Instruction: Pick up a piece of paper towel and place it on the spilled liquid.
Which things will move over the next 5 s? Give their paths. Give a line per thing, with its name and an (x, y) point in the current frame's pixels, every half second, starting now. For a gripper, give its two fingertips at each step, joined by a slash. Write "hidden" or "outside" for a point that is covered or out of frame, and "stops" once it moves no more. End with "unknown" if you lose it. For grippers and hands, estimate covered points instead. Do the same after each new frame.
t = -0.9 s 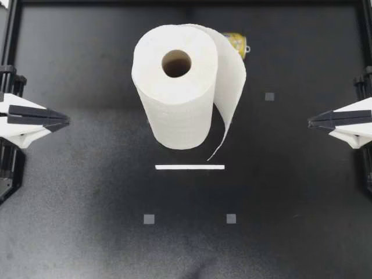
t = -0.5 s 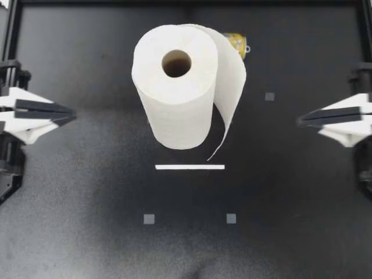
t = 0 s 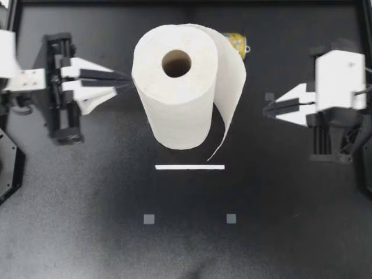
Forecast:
white paper towel sheet: (224, 87) (224, 87) (224, 87) (224, 87) (225, 87) (230, 89) (237, 92) (252, 100) (269, 103) (285, 97) (311, 83)
left gripper: (133, 80)/(133, 84) (143, 74)/(143, 78) (153, 69)/(153, 73) (155, 69)/(154, 73) (156, 69)/(156, 73) (158, 68)/(157, 72) stops
right gripper: (263, 109)/(264, 113) (260, 115)/(246, 126) (256, 121)/(228, 138) (253, 101)/(227, 111) (250, 80)/(227, 83) (257, 80)/(241, 81) (266, 85)/(258, 85) (288, 92)/(284, 93) (319, 95)/(315, 96) (339, 90)/(336, 91) (361, 71)/(357, 72)

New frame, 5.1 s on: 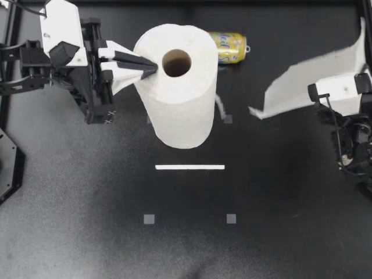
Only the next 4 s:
white paper towel sheet: (317, 80) (280, 108) (294, 93) (284, 85) (276, 73) (274, 68) (273, 71) stops
left gripper: (158, 66)/(157, 70) (158, 66)/(157, 70) (159, 66)/(158, 70) (161, 65)/(160, 70) (159, 67)/(159, 71) (158, 64)/(157, 69) (155, 58)/(155, 63) (139, 76)/(139, 81) (131, 84)/(131, 90)
right gripper: (365, 66)/(362, 67) (293, 87)/(290, 89) (323, 57)/(322, 60) (304, 45)/(303, 48) (284, 32)/(285, 35) (276, 22)/(275, 28) (277, 13)/(271, 24) (270, 30)/(260, 36) (265, 51)/(259, 60)

